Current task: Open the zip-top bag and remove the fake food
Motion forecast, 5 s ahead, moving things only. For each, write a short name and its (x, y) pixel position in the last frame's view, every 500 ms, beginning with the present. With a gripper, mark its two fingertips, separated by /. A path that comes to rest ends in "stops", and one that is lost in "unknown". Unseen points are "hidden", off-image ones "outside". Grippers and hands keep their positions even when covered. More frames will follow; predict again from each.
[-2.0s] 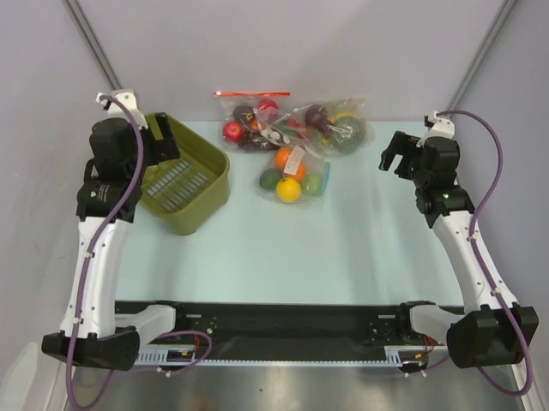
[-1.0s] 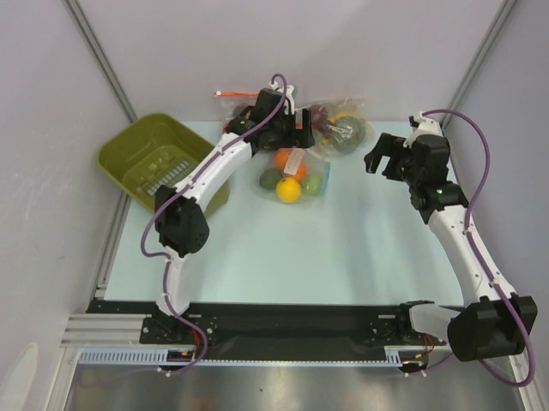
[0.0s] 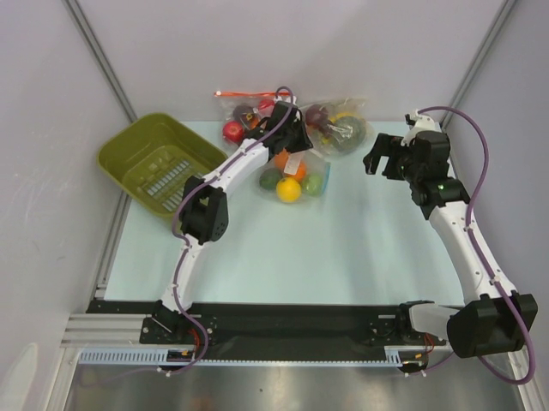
polka-dot zip-top bag of fake food: (287, 133) (288, 130) (286, 149) (294, 159) (302, 165) (309, 165) (303, 173) (300, 198) (298, 206) stops
robot's left gripper: (312, 146)/(312, 146) (309, 119)/(309, 119) (308, 115)/(308, 115) (312, 129)/(312, 129) (312, 139)/(312, 139) (301, 136)/(312, 134) (284, 113)/(298, 139) (305, 133)/(316, 160) (302, 165)/(309, 189) (308, 187)/(308, 187) (306, 181)/(306, 181)
robot's right gripper: (366, 159)/(394, 162) (363, 162)/(391, 164) (342, 167)/(368, 164) (330, 171)/(354, 166) (320, 168)/(334, 161) (317, 177)/(317, 177) (310, 174)/(310, 174) (302, 203)/(302, 203) (307, 201)/(307, 201) (308, 199)/(311, 196) (346, 174)/(356, 171)

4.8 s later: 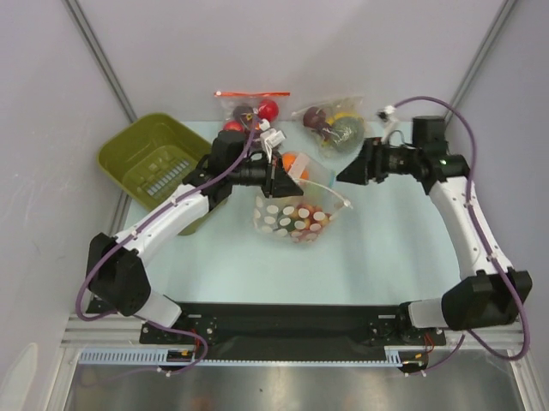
polka-dot zip-top bag of fake food: (298, 211) (299, 204) (299, 201) (300, 200) (301, 201) (302, 210) (301, 229) (295, 239) stops
robot's left gripper: (304, 192)/(304, 192) (302, 177)/(302, 177) (301, 175)/(301, 175) (302, 173)/(302, 173) (302, 178)/(302, 178) (299, 189)/(299, 189) (307, 178)/(315, 191) (320, 183)/(329, 204) (324, 186)/(331, 204) (330, 192)/(332, 195) (331, 195)/(331, 197)
robot's right gripper: (336, 178)/(345, 175) (356, 172)/(366, 168) (350, 183)/(359, 178) (343, 190)/(352, 186) (335, 183)/(342, 177) (333, 176)/(333, 176) (324, 205)/(324, 205) (322, 207)/(322, 207) (321, 209)/(321, 209) (320, 209)/(320, 209) (326, 204)/(326, 204)

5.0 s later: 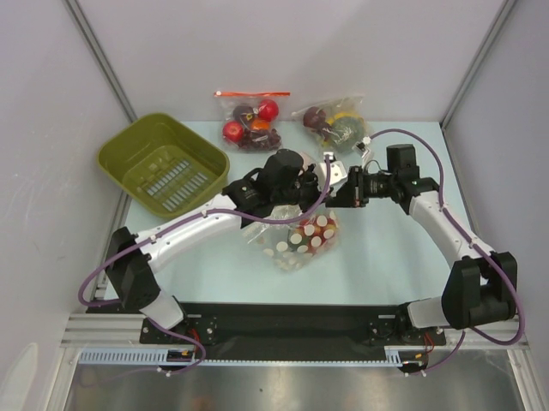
polka-dot zip-top bag of fake food: (294, 235) (293, 237) (289, 237) (285, 239) (282, 238) (278, 237) (280, 234) (291, 225) (305, 218) (315, 215) (317, 210)
robot's left gripper: (330, 196)/(331, 197) (323, 194)/(323, 196) (321, 194)/(321, 195) (314, 194)/(314, 195) (313, 195)/(313, 196) (311, 198)/(312, 199) (309, 198)/(310, 199) (309, 197)/(310, 198) (304, 202)/(305, 203) (292, 207)/(292, 208) (281, 212)/(281, 213)
robot's right gripper: (327, 204)/(327, 204) (330, 203)/(335, 202) (331, 203)/(337, 197) (325, 196)/(331, 187) (315, 197)/(320, 187) (307, 203)/(311, 194) (306, 202)/(306, 202) (328, 192)/(328, 192) (344, 184)/(344, 184) (348, 175)/(348, 175) (349, 170)/(349, 170)

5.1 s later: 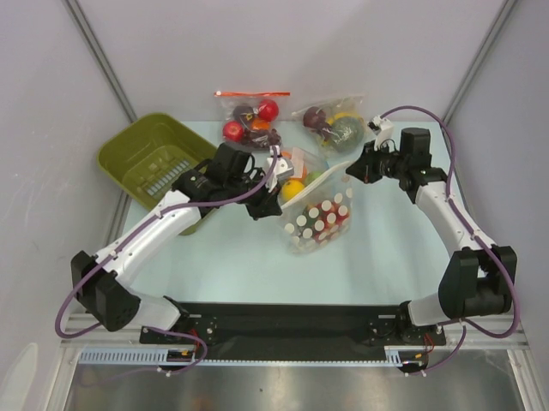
polka-dot zip-top bag of fake food: (317, 209) (313, 206) (314, 213) (315, 219) (314, 221) (314, 224) (313, 224) (315, 214) (312, 217) (313, 219) (314, 224)
robot's left gripper: (280, 210)/(281, 212) (281, 199)/(282, 200) (292, 205)/(293, 207) (294, 209)/(295, 211) (288, 197)/(302, 216) (298, 171)/(320, 190) (303, 193)/(303, 193) (290, 187)/(290, 187) (274, 188)/(284, 194) (303, 173)/(311, 181) (310, 202)/(319, 211)
robot's right gripper: (348, 169)/(348, 169) (352, 158)/(367, 157) (323, 171)/(339, 176) (320, 187)/(334, 192) (322, 195)/(322, 195) (321, 202)/(321, 202) (330, 201)/(330, 201) (340, 188)/(340, 188) (332, 203)/(332, 203) (332, 205)/(332, 205) (335, 208)/(335, 208)

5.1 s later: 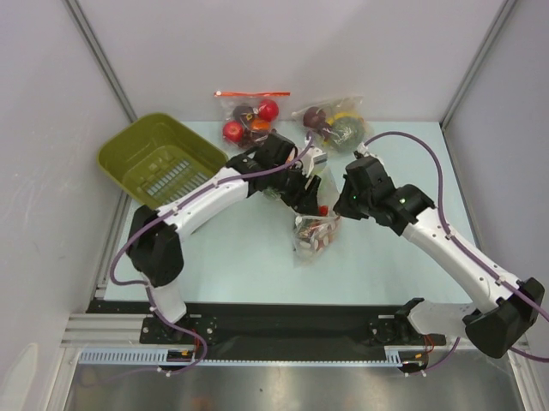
robot's left gripper: (310, 205)/(319, 214) (320, 215)/(330, 225) (306, 208)/(319, 220) (291, 192)/(306, 206) (309, 202)/(322, 215) (306, 206)/(319, 220) (303, 213)/(316, 227) (307, 222)/(312, 227) (311, 225)/(311, 225) (317, 219)/(317, 219) (314, 217)/(314, 217)
robot's right gripper: (336, 207)/(336, 207) (336, 215)/(336, 215) (339, 213)/(339, 213) (334, 215)/(334, 215) (337, 215)/(337, 215) (337, 217)/(337, 217) (337, 218)/(337, 218) (337, 220)/(337, 220) (340, 222)/(340, 222) (337, 213)/(337, 213) (344, 201)/(359, 208)

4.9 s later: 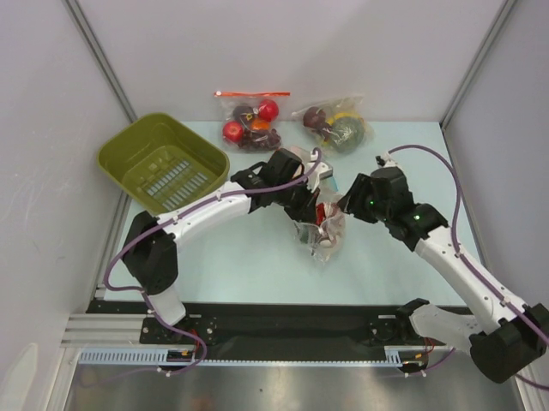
polka-dot zip-top bag of fake food: (320, 228) (314, 228) (307, 229) (298, 229) (292, 227) (291, 224) (294, 216) (284, 211) (284, 207) (283, 199) (285, 181)
robot's left gripper: (316, 219)/(316, 219) (309, 220)/(309, 220) (299, 223)/(299, 223) (286, 222)/(286, 222) (284, 222)/(284, 222) (283, 219)/(283, 219) (285, 208)/(285, 208) (284, 203)/(284, 203) (288, 196)/(288, 196) (291, 189)/(291, 189) (294, 165)/(294, 165)
robot's right gripper: (340, 203)/(352, 207) (346, 209)/(361, 217) (348, 196)/(364, 204) (340, 211)/(355, 220) (315, 218)/(324, 223) (308, 225)/(308, 225) (326, 205)/(326, 205) (338, 218)/(339, 218) (306, 231)/(314, 233) (296, 218)/(302, 221) (299, 209)/(305, 213)

